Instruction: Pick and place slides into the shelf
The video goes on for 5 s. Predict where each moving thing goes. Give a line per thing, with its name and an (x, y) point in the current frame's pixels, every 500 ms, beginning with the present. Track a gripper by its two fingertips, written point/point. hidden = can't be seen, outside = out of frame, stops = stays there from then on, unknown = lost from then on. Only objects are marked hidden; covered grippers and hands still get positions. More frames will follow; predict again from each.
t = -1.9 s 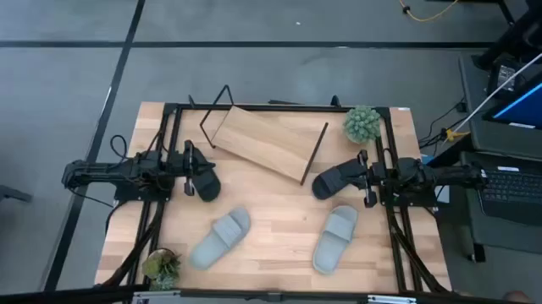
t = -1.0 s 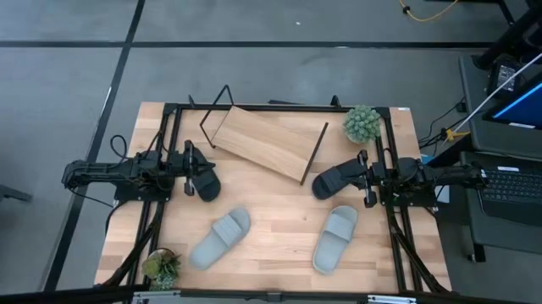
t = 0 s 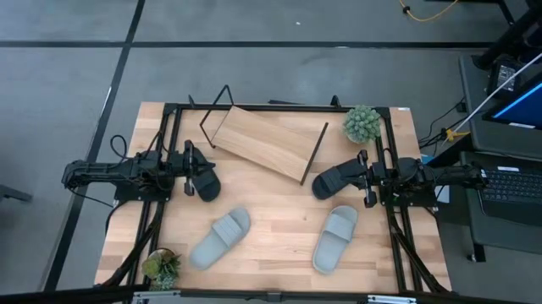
robot's right gripper: (340, 178)/(340, 177) (340, 178)/(340, 177) (340, 178)/(340, 177) (340, 178)/(340, 177) (340, 178)/(340, 177) (340, 178)/(340, 177) (340, 178)/(340, 177) (340, 178)/(340, 177) (347, 168)/(347, 167) (352, 163)/(352, 162) (345, 173)/(346, 173)

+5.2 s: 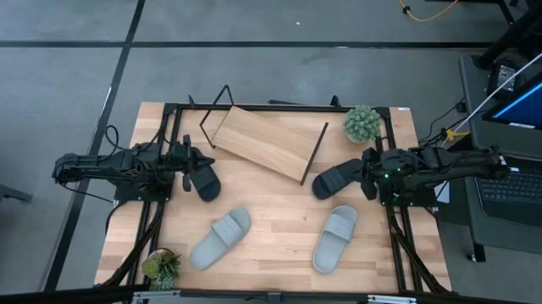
black slide sandal: (338, 178) (338, 178) (338, 178) (338, 178) (337, 178) (336, 178) (336, 178) (338, 174) (344, 157) (347, 139) (330, 131)
robot's right gripper: (346, 178)/(346, 177) (344, 180)/(345, 178) (341, 183)/(344, 179) (337, 181)/(344, 175) (335, 183)/(343, 178) (332, 185)/(339, 180) (334, 183)/(335, 183) (333, 181)/(334, 181) (339, 165)/(339, 165) (344, 150)/(344, 150) (325, 145)/(326, 144)

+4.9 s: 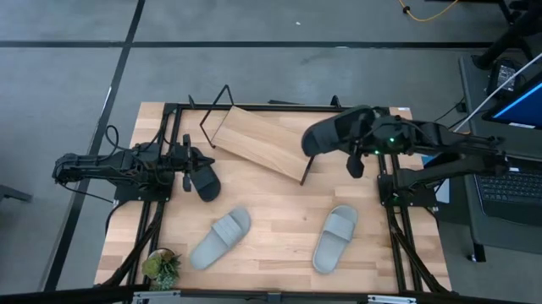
black slide sandal: (336, 133) (307, 123) (277, 114) (254, 112) (252, 127) (255, 139) (259, 143) stops
robot's right gripper: (330, 145)/(331, 144) (305, 136)/(305, 135) (278, 125)/(277, 125) (256, 124)/(256, 123) (254, 139)/(253, 139) (257, 145)/(257, 145) (260, 148)/(260, 148) (261, 146)/(261, 143) (261, 141)/(261, 134) (266, 128)/(267, 122) (271, 128)/(271, 128)

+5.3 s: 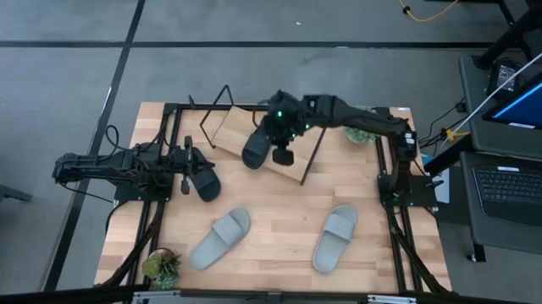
black slide sandal: (261, 143) (261, 143) (261, 143) (261, 143) (261, 143) (261, 143) (261, 143) (262, 143) (260, 142) (256, 139) (252, 136)
robot's left gripper: (216, 166)/(216, 166) (218, 160)/(218, 160) (227, 158)/(227, 158) (240, 156)/(240, 156) (258, 159)/(258, 159) (260, 153)/(260, 160) (259, 152)/(257, 158) (257, 148)/(256, 153) (257, 149)/(257, 151) (254, 143)/(254, 143) (246, 140)/(246, 140)
robot's right gripper: (265, 144)/(265, 144) (280, 159)/(280, 159) (309, 163)/(309, 163) (308, 169)/(307, 168) (308, 175)/(308, 174) (309, 180)/(309, 180) stops

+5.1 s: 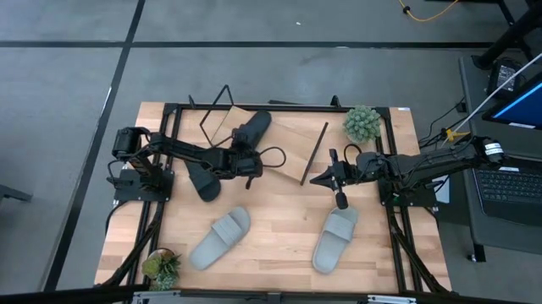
black slide sandal: (251, 136) (239, 134) (231, 131) stops
robot's left gripper: (245, 140)/(245, 140) (233, 138)/(233, 138) (229, 135)/(229, 135) (225, 138)/(225, 138) (225, 136)/(225, 139) (225, 132)/(224, 137) (223, 130)/(223, 136) (228, 145)/(228, 151) (224, 165)/(225, 168) (218, 184)/(218, 184) (214, 189)/(214, 189)

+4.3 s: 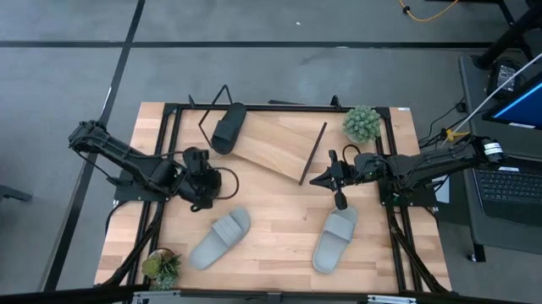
robot's left gripper: (221, 175)/(221, 175) (215, 189)/(215, 189) (210, 193)/(210, 193) (209, 198)/(209, 198) (208, 196)/(209, 202) (210, 199)/(211, 205) (212, 197)/(213, 203) (212, 193)/(214, 199) (212, 195)/(213, 201) (213, 195)/(213, 197) (211, 197)/(211, 197)

